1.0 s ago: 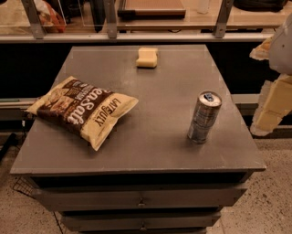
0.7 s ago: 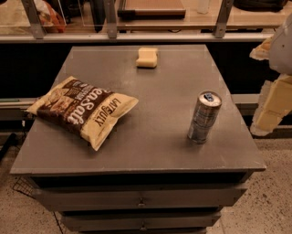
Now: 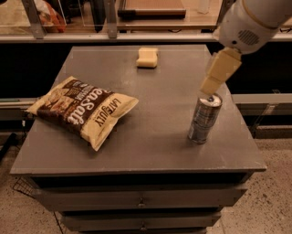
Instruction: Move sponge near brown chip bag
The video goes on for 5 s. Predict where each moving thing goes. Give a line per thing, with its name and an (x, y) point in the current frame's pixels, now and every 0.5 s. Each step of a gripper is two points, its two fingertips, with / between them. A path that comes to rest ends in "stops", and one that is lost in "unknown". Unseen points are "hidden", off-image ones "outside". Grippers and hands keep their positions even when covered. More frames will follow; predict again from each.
robot gripper: (204, 95)/(214, 35) (190, 85)/(206, 30) (176, 75)/(198, 25) (164, 71)/(190, 28) (147, 60)/(176, 25) (138, 60)/(164, 29) (132, 63)/(155, 36) (137, 67)/(154, 43) (146, 65)/(152, 54) (148, 64)/(151, 55) (147, 64)/(148, 53)

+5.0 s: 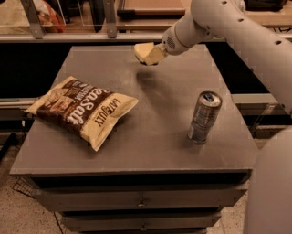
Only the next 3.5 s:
yellow sponge: (146, 53) (148, 67) (150, 80) (151, 95) (151, 100) (149, 102) (147, 104) (147, 104)
robot gripper: (147, 64)/(148, 53) (155, 77)/(155, 65) (163, 90)/(162, 77) (168, 104)/(163, 88) (168, 108)/(160, 90) (170, 110)/(154, 85) (177, 114)/(147, 70) (178, 99)/(167, 49)

